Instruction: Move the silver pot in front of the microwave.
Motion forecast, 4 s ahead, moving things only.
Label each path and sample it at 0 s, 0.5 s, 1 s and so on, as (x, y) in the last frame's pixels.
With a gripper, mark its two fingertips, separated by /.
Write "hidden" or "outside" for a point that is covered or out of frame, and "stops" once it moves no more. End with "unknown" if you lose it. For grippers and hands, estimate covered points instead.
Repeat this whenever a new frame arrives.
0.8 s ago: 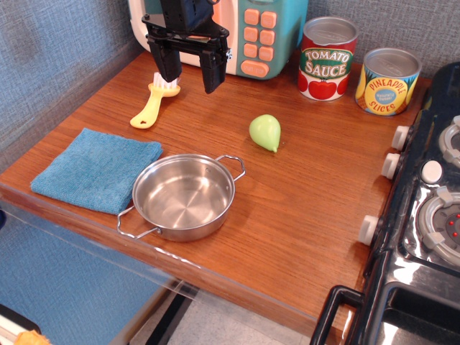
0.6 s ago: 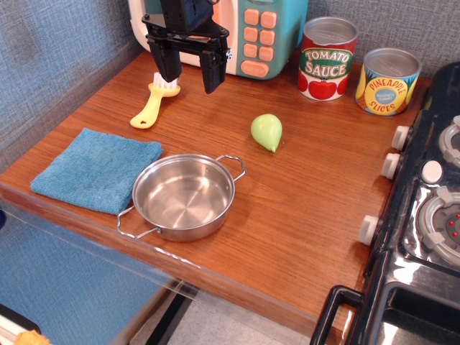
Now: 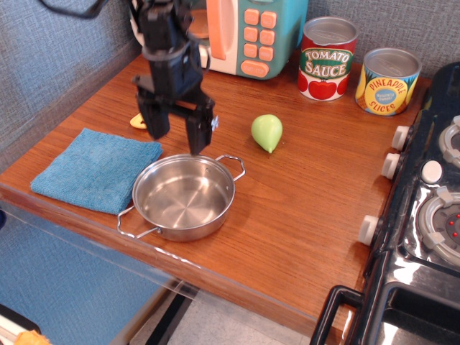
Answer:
silver pot: (183, 198) (184, 195) (192, 191) (199, 186) (211, 149) (225, 103) (222, 89) (219, 104) (216, 115)
black robot gripper: (159, 137)/(197, 153) (155, 150)/(189, 168) (158, 162)/(180, 174) (161, 174)/(171, 179) (172, 140)/(180, 144) (186, 96)/(192, 99) (182, 82)/(188, 85) (179, 95)/(185, 99) (170, 92)/(193, 99)

